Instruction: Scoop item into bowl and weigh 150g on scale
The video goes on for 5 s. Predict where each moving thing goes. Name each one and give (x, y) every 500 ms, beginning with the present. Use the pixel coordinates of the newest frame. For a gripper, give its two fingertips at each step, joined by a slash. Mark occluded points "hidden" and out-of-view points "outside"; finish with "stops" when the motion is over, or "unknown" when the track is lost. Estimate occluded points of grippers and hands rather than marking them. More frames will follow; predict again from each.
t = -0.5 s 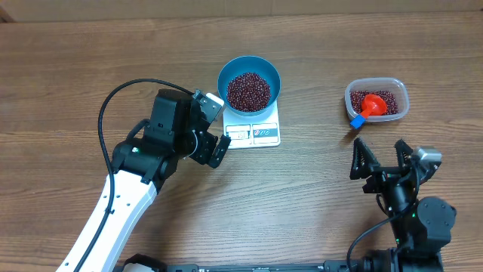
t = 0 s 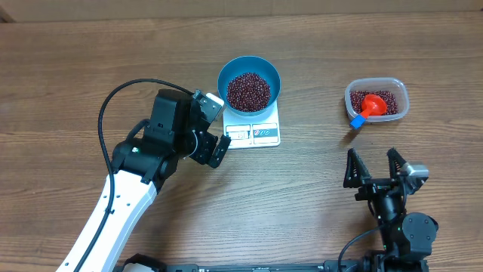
robot's left gripper: (195, 121)/(228, 141) (195, 121)/(228, 141) (195, 121)/(228, 141) (195, 121)/(228, 141) (168, 106)/(207, 124) (136, 139)/(179, 150) (139, 155)/(180, 163) stops

